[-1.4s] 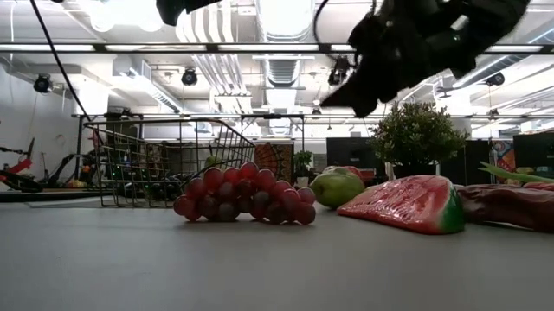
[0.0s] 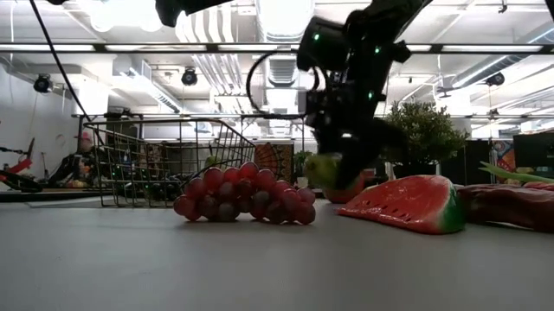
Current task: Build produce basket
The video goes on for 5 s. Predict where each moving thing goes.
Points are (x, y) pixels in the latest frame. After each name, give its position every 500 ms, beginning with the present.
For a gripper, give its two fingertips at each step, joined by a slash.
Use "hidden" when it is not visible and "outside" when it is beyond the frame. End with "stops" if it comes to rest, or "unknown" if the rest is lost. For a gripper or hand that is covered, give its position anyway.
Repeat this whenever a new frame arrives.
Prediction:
green pear: (330, 171) (315, 143) (299, 114) (284, 86) (284, 86) (253, 81) (211, 83) (208, 134) (211, 157) (215, 164) (214, 171)
robot's left gripper: outside outside outside (276, 56)/(292, 43) (281, 54)/(288, 49) (274, 43)/(279, 38) (206, 63)/(213, 61) (203, 122)/(211, 121) (216, 140)/(224, 139) (211, 143)/(226, 141) (211, 135)/(226, 133)
robot's right gripper: (337, 184)/(321, 175) (277, 92)/(280, 106) (272, 74)/(277, 99) (273, 75)/(277, 99) (273, 75)/(277, 101) (281, 56)/(284, 87) (312, 37)/(318, 63) (313, 57)/(320, 83) (314, 60)/(321, 86) stops

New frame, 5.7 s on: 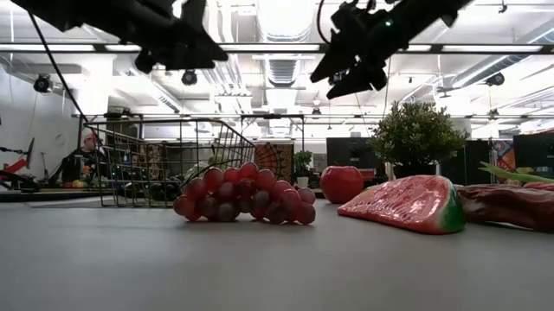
red apple: (343, 184) (343, 184) (343, 184) (341, 184) (335, 171) (300, 111) (237, 79) (186, 111) (171, 149) (153, 175) (143, 178)
robot's left gripper: (212, 63)/(223, 56) (211, 50)/(220, 44) (204, 38)/(213, 32) (201, 34)/(210, 28) (195, 23)/(204, 18) (178, 19)/(185, 12) (174, 16)/(182, 8) (171, 13)/(178, 5) (170, 13)/(177, 5) (170, 10)/(177, 2) (168, 7)/(175, 0)
robot's right gripper: (313, 78)/(328, 92) (333, 140)/(346, 136) (336, 169)/(347, 163) (330, 176)/(341, 171) (330, 168)/(339, 164) (294, 92)/(305, 97) (236, 55)/(246, 64) (182, 101)/(197, 105) (174, 129)/(191, 133) (168, 121)/(189, 129) (192, 58)/(210, 74)

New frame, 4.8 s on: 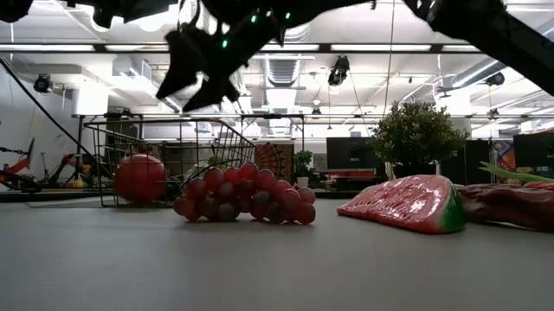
red apple: (140, 178) (147, 179) (147, 179) (147, 179) (147, 179) (147, 179) (146, 179) (148, 178) (157, 179) stops
robot's left gripper: (169, 8)/(176, 2) (172, 9)/(180, 3) (198, 21)/(204, 16) (190, 76)/(198, 73) (165, 128)/(166, 129) (156, 147)/(156, 147) (153, 155)/(153, 155) (138, 148)/(138, 148) (153, 140)/(153, 140) (155, 153)/(155, 153) (180, 158)/(180, 158)
robot's right gripper: (170, 93)/(191, 104) (244, 32)/(254, 51) (313, 16)/(304, 43) (351, 40)/(338, 64) (359, 38)/(341, 55) (361, 58)/(342, 70) stops

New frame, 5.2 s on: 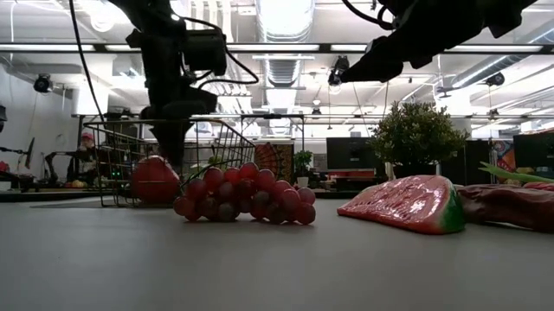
yellow banana: hidden hidden hidden hidden hidden hidden hidden hidden (384, 177) (336, 104) (305, 56)
robot's left gripper: (173, 162)/(173, 162) (158, 159)/(158, 159) (151, 149)/(151, 149) (156, 148)/(156, 148) (181, 111)/(181, 111) (219, 30)/(219, 30) (213, 24)/(213, 24) (213, 27)/(213, 27) (215, 23)/(215, 23) (224, 17)/(224, 15) (263, 31)/(270, 16)
robot's right gripper: (362, 59)/(344, 74) (362, 59)/(344, 74) (362, 59)/(344, 75) (362, 59)/(345, 76) (355, 93)/(365, 100) (381, 167)/(376, 157) (386, 195)/(378, 184) (382, 197)/(379, 193) (375, 185)/(373, 183) (316, 91)/(314, 92) (299, 20)/(299, 24)

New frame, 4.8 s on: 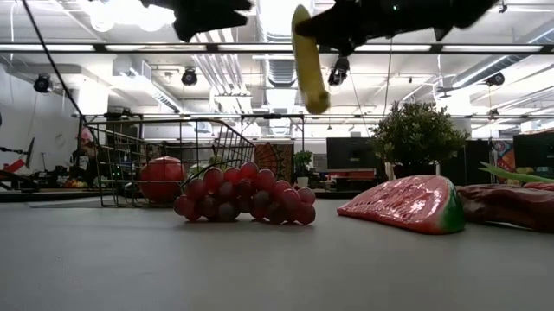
yellow banana: (308, 60) (302, 51) (301, 45) (253, 67) (204, 89) (175, 111) (174, 132) (155, 168) stops
robot's left gripper: (244, 22)/(247, 9) (284, 43)/(294, 29) (294, 46)/(300, 38) (293, 44)/(296, 39) (211, 68)/(215, 69) (174, 101)/(178, 104) (172, 103)/(180, 110) (180, 91)/(191, 97) (209, 54)/(217, 55) (222, 23)/(230, 24) (220, 24)/(229, 26)
robot's right gripper: (299, 27)/(298, 31) (298, 16)/(298, 20) (298, 11)/(298, 16) outside/(301, 12) (327, 1)/(329, 21) (317, 28)/(320, 45) (316, 29)/(320, 46) (318, 44)/(323, 59) (340, 31)/(338, 69) (370, 43)/(382, 80) (416, 146)/(432, 154)

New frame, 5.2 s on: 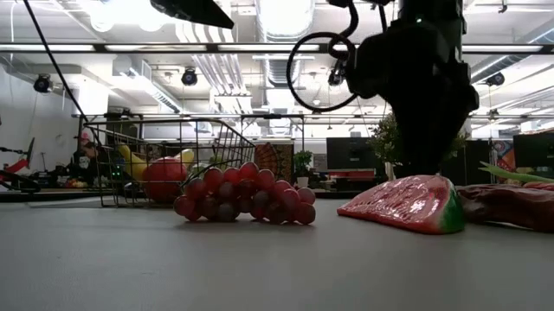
watermelon slice: (409, 205) (406, 205) (398, 204) (364, 133) (362, 10) hidden (248, 89) (238, 119) (208, 158) stops
robot's left gripper: (220, 24)/(229, 26) (220, 25)/(229, 26) (220, 25)/(229, 26) (221, 15)/(228, 15) outside outside outside outside outside outside (243, 14)/outside
robot's right gripper: (416, 165)/(431, 169) (395, 191)/(410, 190) (382, 195)/(386, 194) (354, 129)/(356, 129) outside outside (275, 57)/(279, 58) (245, 105)/(250, 103) (240, 112)/(254, 107) (279, 69)/(287, 68) (344, 40)/(338, 52)

